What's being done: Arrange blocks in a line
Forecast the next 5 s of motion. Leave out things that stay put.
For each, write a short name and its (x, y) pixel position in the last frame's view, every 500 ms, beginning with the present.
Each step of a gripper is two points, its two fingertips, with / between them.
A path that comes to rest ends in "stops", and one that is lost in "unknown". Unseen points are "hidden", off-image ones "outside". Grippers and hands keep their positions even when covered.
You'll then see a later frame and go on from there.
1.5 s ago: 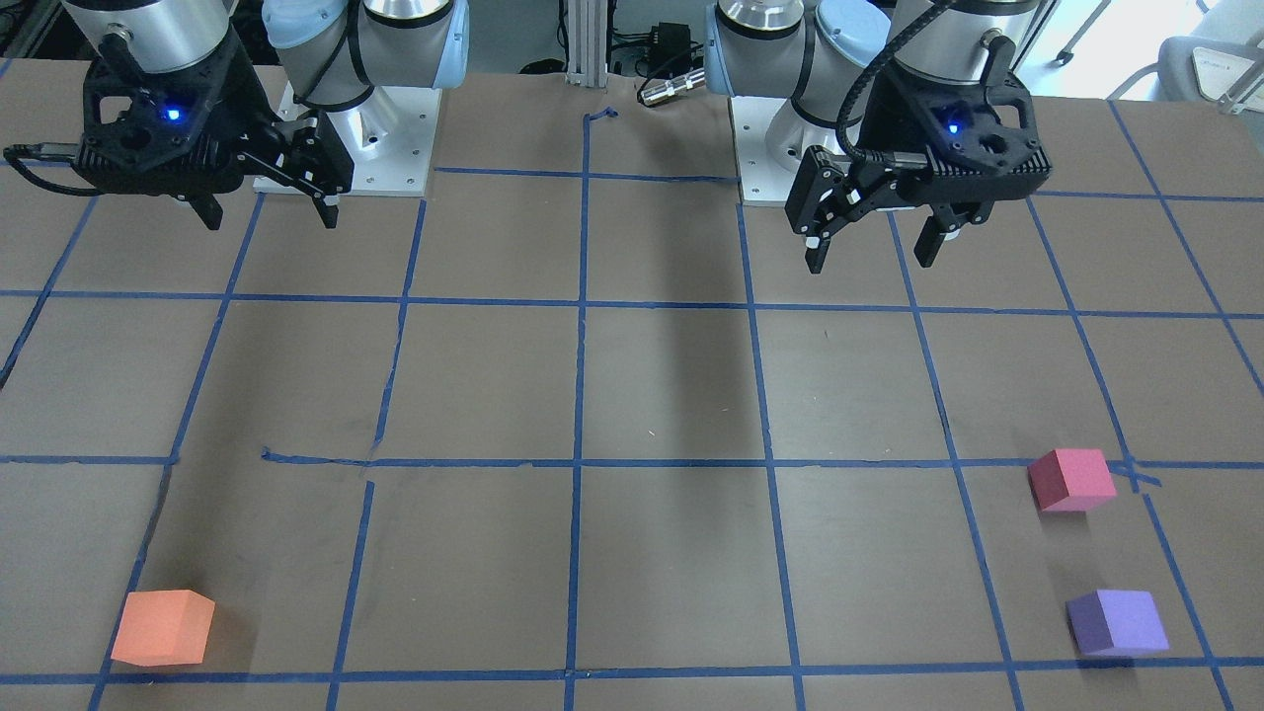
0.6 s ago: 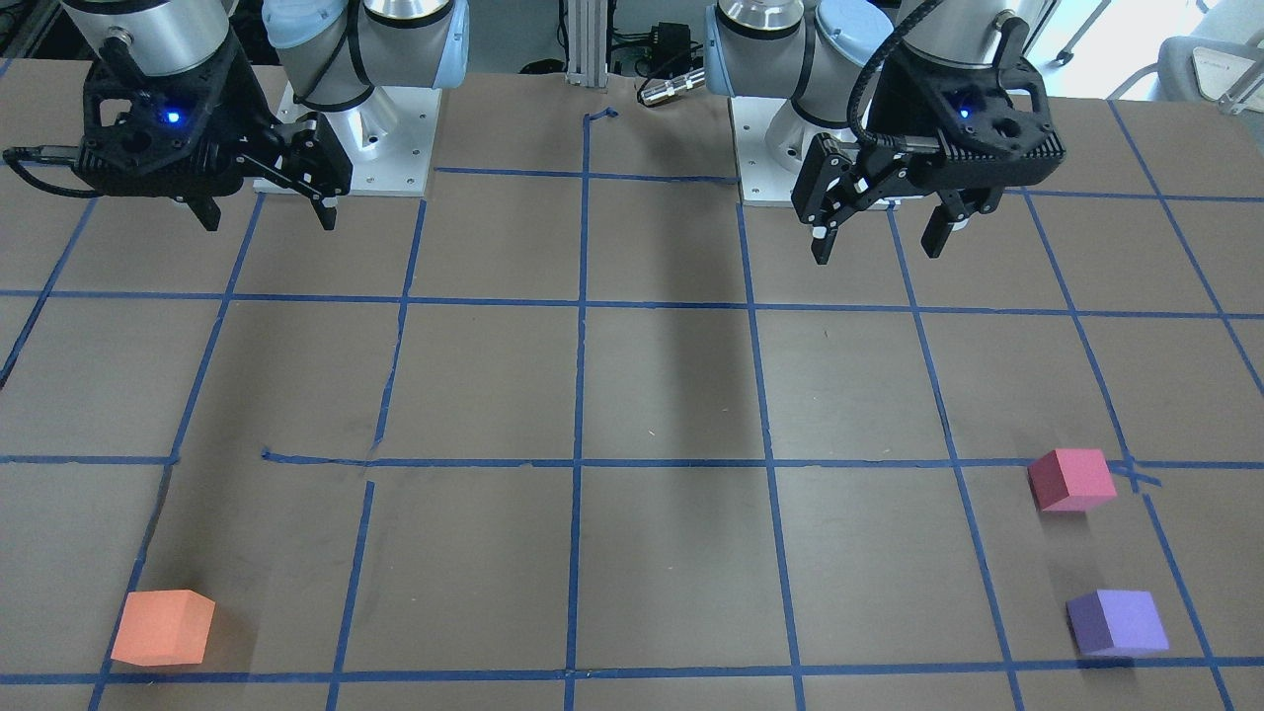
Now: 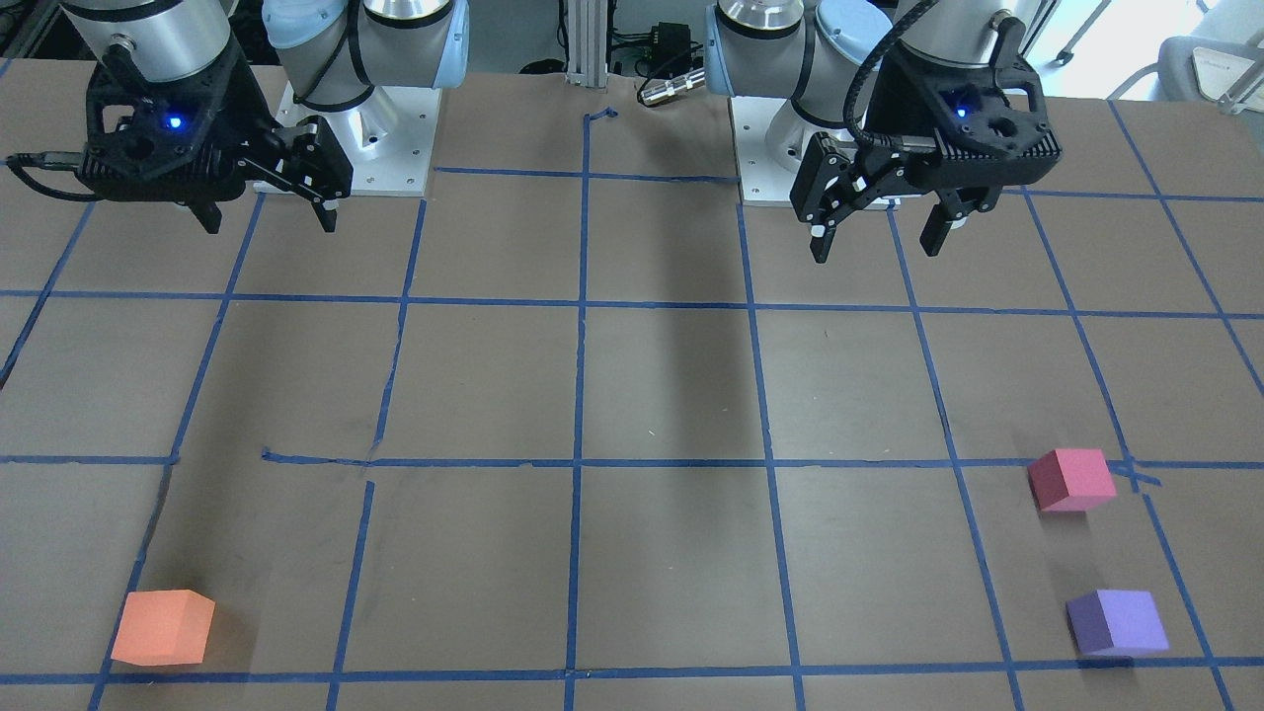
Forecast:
orange block: (164, 628) (164, 628) (164, 628) (164, 628) (164, 628) (164, 628) (164, 628) (164, 628) (164, 628) (213, 619) (287, 607)
robot's right gripper: (329, 224)/(223, 225) (329, 229)/(224, 230) (320, 244)/(215, 244) (249, 304)/(142, 295) (204, 415)/(98, 408) (177, 545)/(79, 546) (200, 620)/(110, 625) (211, 634)/(123, 637) (218, 638)/(140, 641) (195, 646)/(142, 648) (234, 636)/(177, 638)

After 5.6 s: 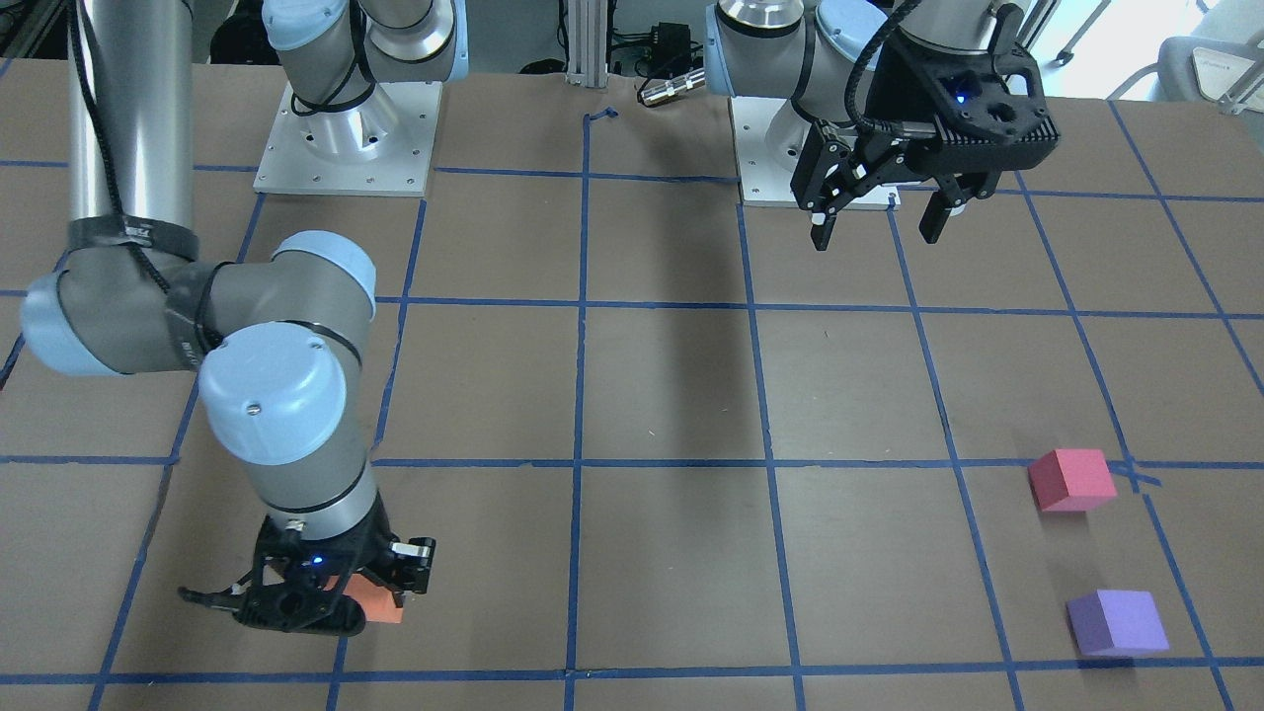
orange block: (369, 592) (479, 573) (584, 555) (604, 550) stops
robot's left gripper: (921, 238)/(822, 245) (922, 237)/(823, 244) (922, 237)/(823, 244) (922, 236)/(823, 244) (922, 236)/(823, 244) (939, 243)/(840, 252) (949, 293)/(860, 307) (920, 339)/(838, 355) (856, 413)/(778, 430) (750, 511)/(666, 525) (675, 550)/(593, 558)
robot's right gripper: (395, 597)/(340, 593) (535, 568)/(484, 564) (610, 561)/(563, 561) (634, 555)/(588, 557) (658, 543)/(581, 546) (649, 516)/(564, 518) (462, 486)/(361, 485) (331, 395)/(217, 394) (328, 337)/(212, 335) stops

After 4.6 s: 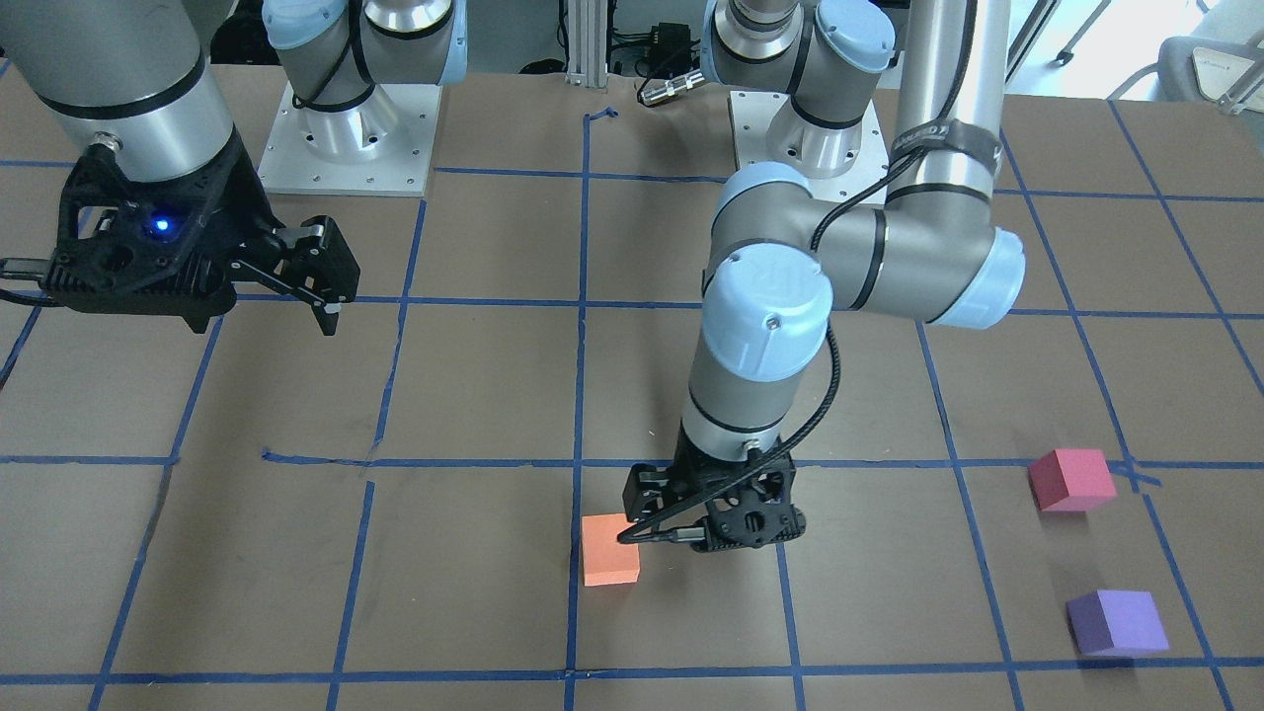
orange block: (610, 549) (610, 549) (610, 549) (610, 549) (610, 549) (623, 551) (704, 559) (852, 570) (940, 564) (1028, 557) (1116, 551)
robot's left gripper: (729, 523)/(644, 536) (670, 551)/(588, 558) (651, 550)/(572, 555) (637, 548)/(560, 551) (636, 547)/(567, 550) (628, 548)/(583, 549) (724, 554)/(678, 556) (933, 561)/(888, 561) (1090, 526)/(1047, 526) (1129, 536)/(1087, 537) (1122, 545)/(1081, 545)

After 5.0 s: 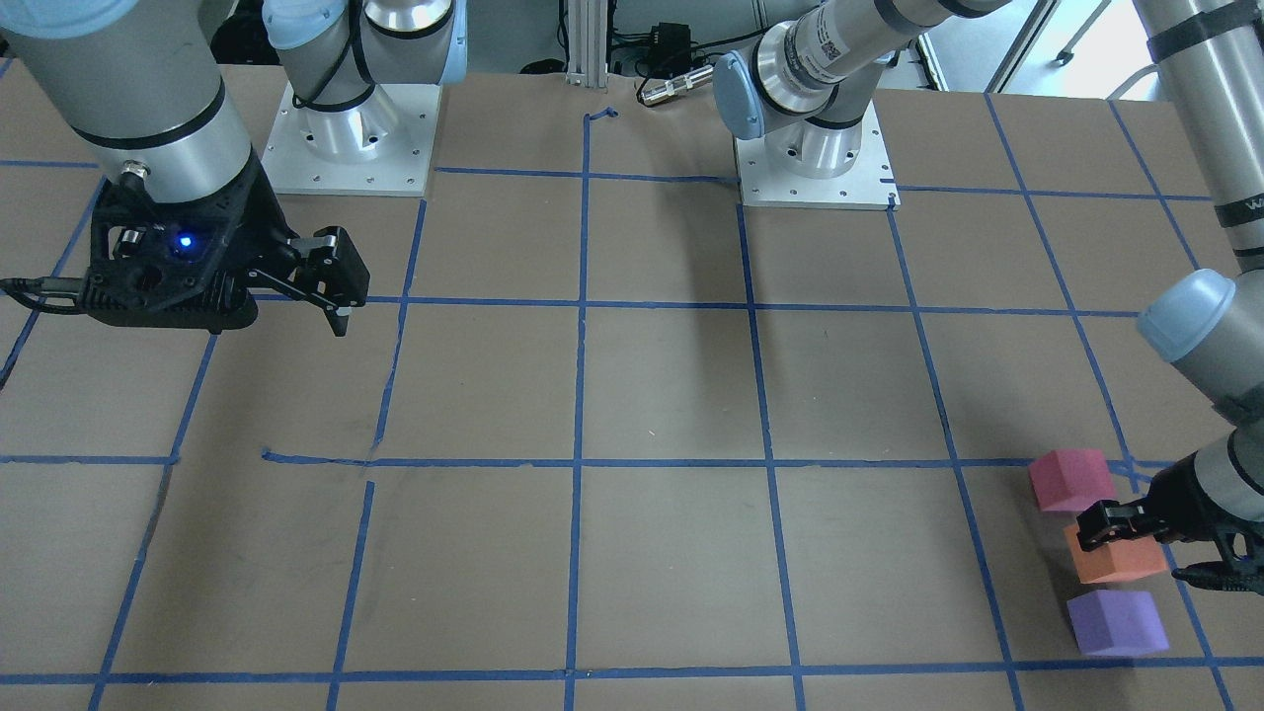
robot's left gripper: (1122, 545)/(1081, 545) (1116, 546)/(1076, 546) (1106, 548)/(1066, 548) (1101, 550)/(1061, 550) (1107, 558)/(1067, 555) (1109, 559)/(1068, 556) (1111, 557)/(1071, 555) (1111, 557)/(1072, 555) (1104, 558)/(1065, 556) (1122, 557)/(1056, 555) (1130, 544)/(1061, 543)
robot's right gripper: (339, 327)/(226, 325) (321, 327)/(207, 323) (316, 313)/(198, 310) (322, 302)/(205, 299) (324, 287)/(209, 284) stops

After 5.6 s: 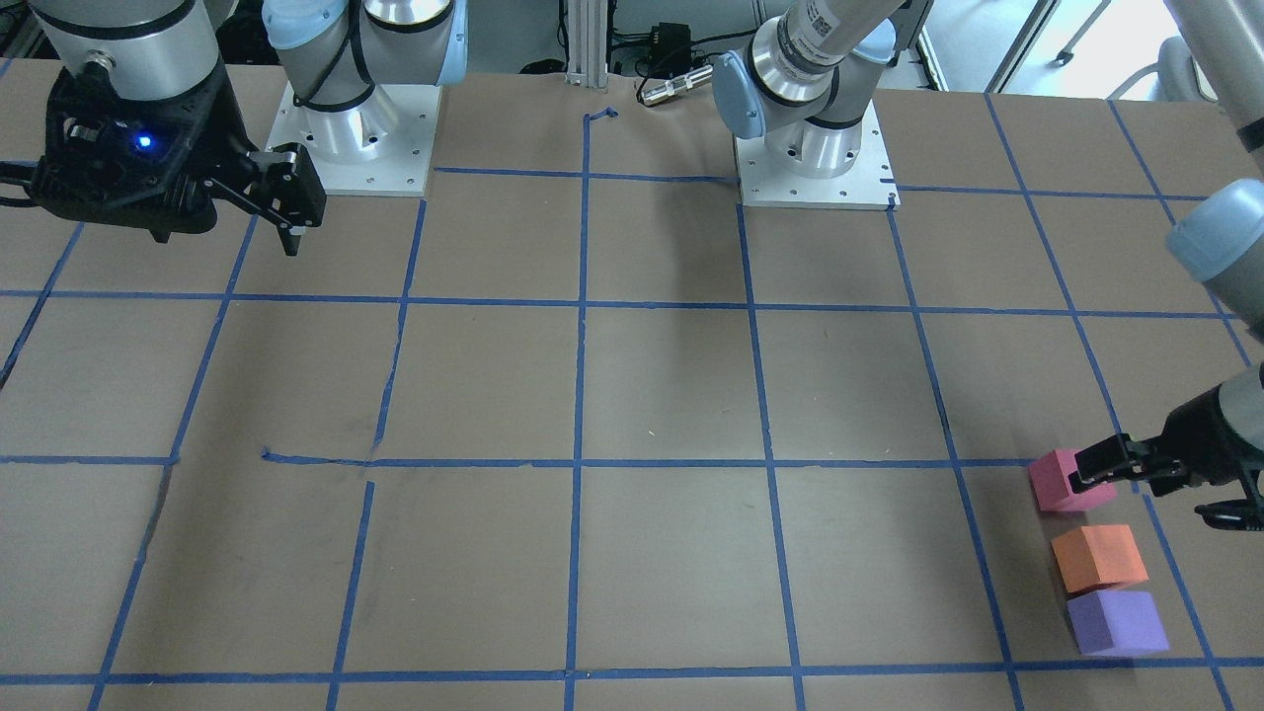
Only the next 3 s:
robot's left gripper: (1146, 492)/(1073, 490) (1127, 365)/(1050, 365) (1126, 249)/(1043, 253) (1041, 245)/(953, 254) (927, 258)/(830, 262) (906, 245)/(808, 246) (905, 243)/(807, 245)
robot's right gripper: (292, 247)/(174, 235) (283, 226)/(168, 213) (246, 225)/(125, 207) (242, 232)/(120, 211) (316, 261)/(200, 257) (372, 248)/(259, 257) (375, 249)/(264, 258)

